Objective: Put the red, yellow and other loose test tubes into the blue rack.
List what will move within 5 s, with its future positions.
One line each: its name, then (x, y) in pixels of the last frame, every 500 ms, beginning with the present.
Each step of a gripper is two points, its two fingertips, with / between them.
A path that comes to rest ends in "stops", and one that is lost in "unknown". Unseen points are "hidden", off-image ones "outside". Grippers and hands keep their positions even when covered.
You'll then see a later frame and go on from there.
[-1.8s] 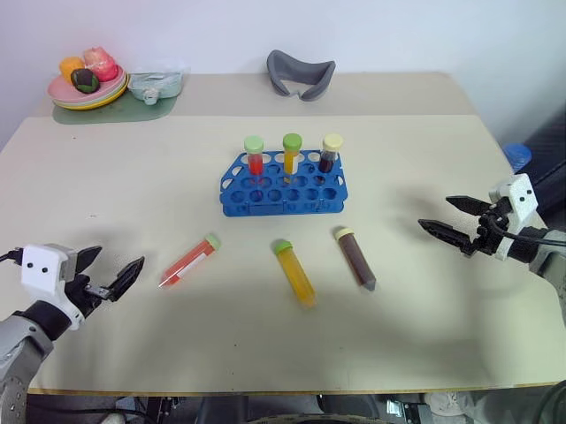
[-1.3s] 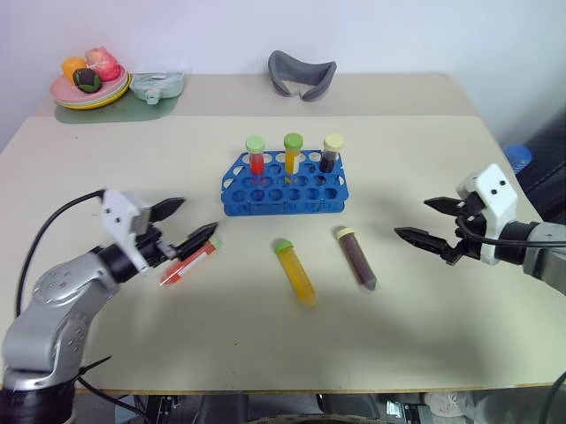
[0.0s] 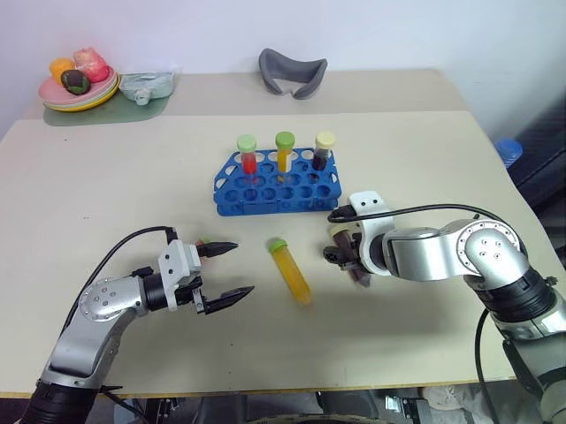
dark brown test tube with cream cap: (352, 256) (354, 255) (346, 240) (322, 191) (325, 177) (328, 164) (325, 164) (325, 176) (329, 179) stops
left gripper: (239, 245)/(255, 286) (239, 248)/(255, 289) (239, 236)/(257, 276) (226, 214)/(251, 250) (225, 209)/(251, 241) (223, 203)/(250, 232) (223, 207)/(249, 236) (221, 211)/(248, 240) (214, 206)/(241, 235) (199, 210)/(225, 240) (197, 229)/(219, 264)
right gripper: (361, 239)/(325, 253) (359, 237)/(332, 247) (348, 222)/(331, 230) (325, 167)/(305, 180) (332, 155)/(310, 164) (339, 144)/(316, 148) (335, 146)/(312, 150) (336, 145)/(307, 154) (353, 129)/(311, 150) (325, 190)/(292, 219) (311, 226)/(279, 249)

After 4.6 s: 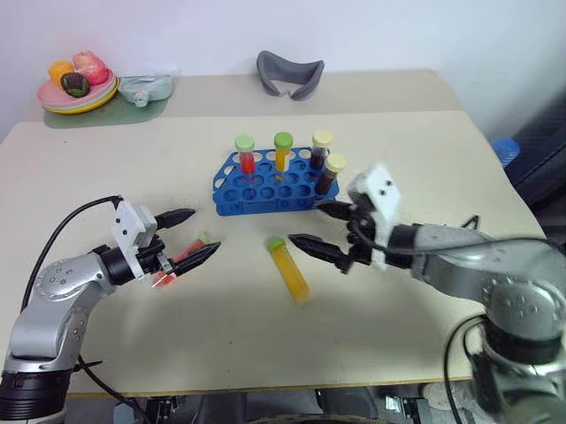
yellow test tube with green cap: (290, 271) (290, 271) (290, 271) (297, 269) (301, 267) (289, 242) (274, 177) (279, 144) (282, 159) (287, 163) (284, 163)
left gripper: (195, 211)/(221, 242) (197, 234)/(218, 269) (200, 241)/(217, 280) (199, 239)/(217, 278) (199, 237)/(218, 275) (199, 237)/(217, 275) (201, 232)/(221, 267) (200, 220)/(224, 252) (192, 214)/(217, 244) (191, 210)/(217, 239) (192, 209)/(219, 237)
right gripper: (317, 206)/(287, 236) (310, 231)/(277, 252) (302, 241)/(264, 259) (302, 243)/(272, 258) (301, 245)/(277, 256) (287, 217)/(267, 229) (278, 151)/(256, 161) (288, 121)/(264, 127) (293, 139)/(269, 144) (299, 143)/(275, 147) (296, 143)/(272, 147)

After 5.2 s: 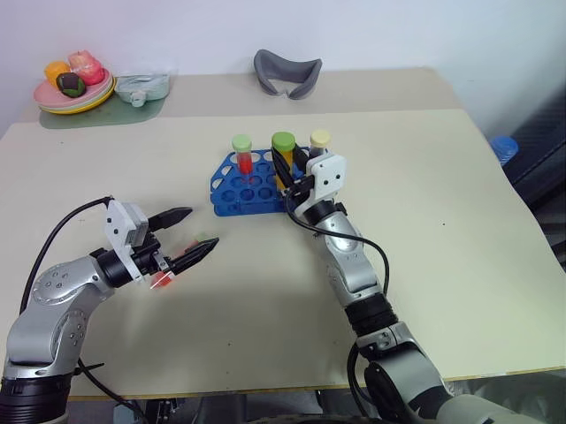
yellow test tube with green cap: (283, 163) (283, 177) (285, 183) (287, 183) (287, 183) (287, 183) (287, 183) (289, 183) (294, 183) stops
red test tube with light green cap: (184, 260) (184, 260) (184, 260) (184, 260) (184, 260) (183, 259) (179, 254) (182, 228) (212, 145) (246, 156) (257, 170)
left gripper: (193, 209)/(219, 238) (191, 212)/(216, 241) (182, 204)/(209, 231) (178, 200)/(208, 224) (179, 229)/(210, 251) (173, 241)/(206, 259) (179, 238)/(199, 250) (183, 213)/(199, 223) (207, 124)/(228, 134) (237, 138)/(260, 145) (248, 154)/(271, 161)
right gripper: (294, 143)/(271, 147) (296, 147)/(266, 157) (304, 133)/(267, 162) (311, 161)/(285, 206) (310, 221)/(298, 269) (309, 245)/(303, 296) (305, 247)/(299, 298) (307, 239)/(298, 288) (324, 210)/(305, 249) (344, 210)/(320, 241) (347, 207)/(322, 238)

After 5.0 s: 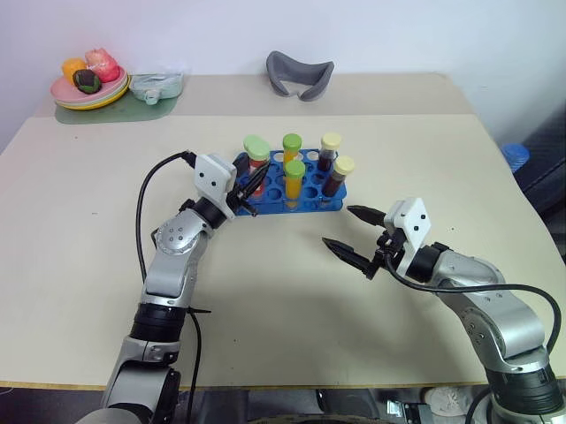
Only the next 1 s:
red test tube with light green cap: (257, 170) (258, 175) (253, 185)
left gripper: (248, 154)/(271, 161) (249, 159)/(272, 168) (203, 149)/(240, 173)
right gripper: (347, 207)/(322, 238) (346, 208)/(322, 238) (358, 208)/(335, 242)

